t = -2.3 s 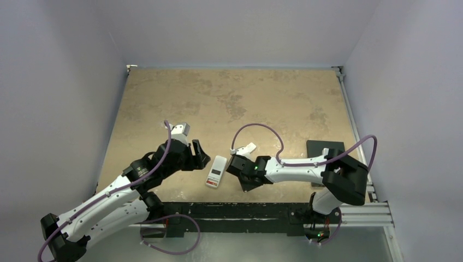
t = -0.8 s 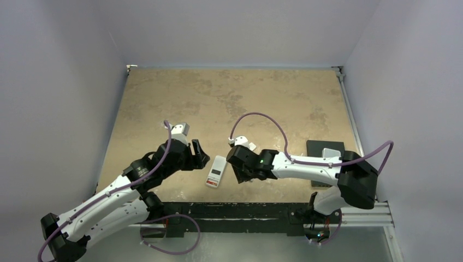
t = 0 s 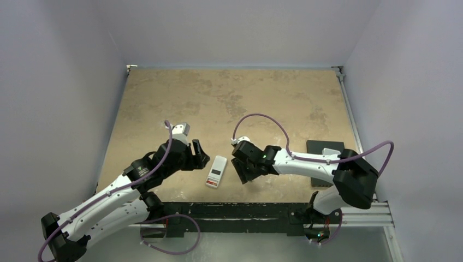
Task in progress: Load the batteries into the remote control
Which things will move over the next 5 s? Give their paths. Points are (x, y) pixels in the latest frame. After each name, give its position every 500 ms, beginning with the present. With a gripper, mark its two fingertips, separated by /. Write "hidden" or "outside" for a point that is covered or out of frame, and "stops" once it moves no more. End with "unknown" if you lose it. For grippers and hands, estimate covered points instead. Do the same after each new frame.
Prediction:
robot's left gripper: (195, 158)/(209, 157) (195, 158)/(209, 157) (195, 158)/(209, 157) (195, 160)/(209, 160) (196, 162)/(210, 161) (194, 165)/(208, 165) (194, 168)/(202, 167) (200, 175)/(201, 175) (206, 177)/(207, 177) (209, 179)/(210, 179) (201, 179)/(205, 178)
robot's right gripper: (242, 179)/(252, 173) (242, 181)/(252, 176) (245, 181)/(251, 177) (247, 180)/(251, 178) (249, 181)/(251, 180) (251, 182)/(251, 182) (241, 180)/(241, 179) (231, 177)/(231, 176) (230, 180)/(230, 180) stops

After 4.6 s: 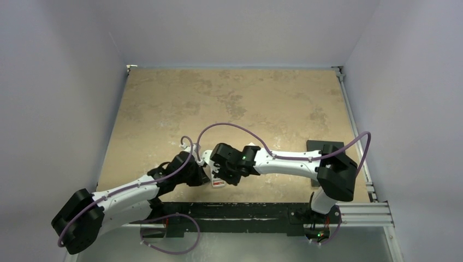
robot's left gripper: (208, 179)/(209, 179) (198, 178)/(204, 178) (188, 179)/(200, 175) (186, 179)/(198, 175) (186, 180)/(198, 176) (186, 180)/(198, 176) (186, 180)/(198, 176) (187, 180)/(199, 176) (194, 178)/(204, 175) (200, 178)/(209, 176) (204, 179)/(207, 178)
robot's right gripper: (229, 181)/(229, 181) (229, 180)/(229, 180) (225, 180)/(225, 180) (224, 180)/(224, 179) (223, 181)/(222, 179) (223, 181)/(222, 179) (223, 182)/(222, 179) (220, 178)/(220, 172) (222, 171)/(223, 170) (227, 175)/(228, 173) (224, 177)/(226, 175)

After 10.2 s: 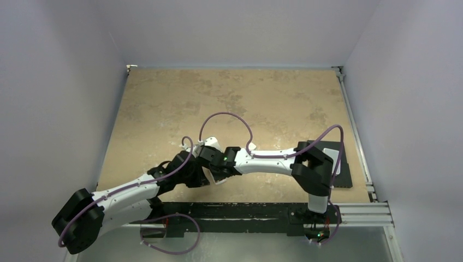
robot's left gripper: (208, 182)/(209, 182) (208, 182)/(209, 182) (207, 182)/(208, 182) (206, 179)/(208, 178) (204, 172)/(210, 172) (194, 159)/(209, 157) (190, 153)/(206, 153) stops
robot's right gripper: (220, 174)/(220, 174) (220, 176)/(220, 176) (221, 175)/(221, 174) (225, 162)/(232, 159) (235, 151)/(251, 144) (240, 148)/(258, 141) (242, 151)/(259, 144) (243, 152)/(258, 146) stops

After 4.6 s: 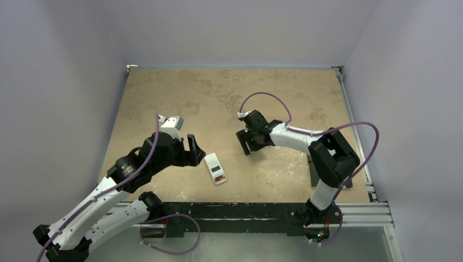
robot's right gripper: (245, 152)/(257, 146) (245, 154)/(256, 148) (245, 153)/(256, 148) (245, 152)/(254, 148) (246, 151)/(251, 149) (242, 149)/(252, 144) (241, 138)/(254, 134) (237, 126)/(256, 127) (238, 117)/(256, 125) (242, 116)/(258, 125) (244, 116)/(259, 125)

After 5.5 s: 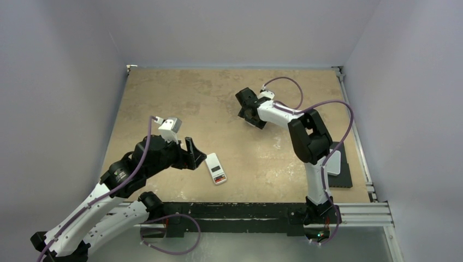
robot's right gripper: (247, 116)/(260, 124) (248, 117)/(261, 123) (248, 118)/(259, 124) (247, 119)/(256, 124) (246, 129)/(256, 131) (242, 141)/(253, 141) (232, 159)/(243, 156) (221, 173)/(232, 169) (217, 180)/(227, 174) (214, 179)/(224, 174) (213, 178)/(223, 173)

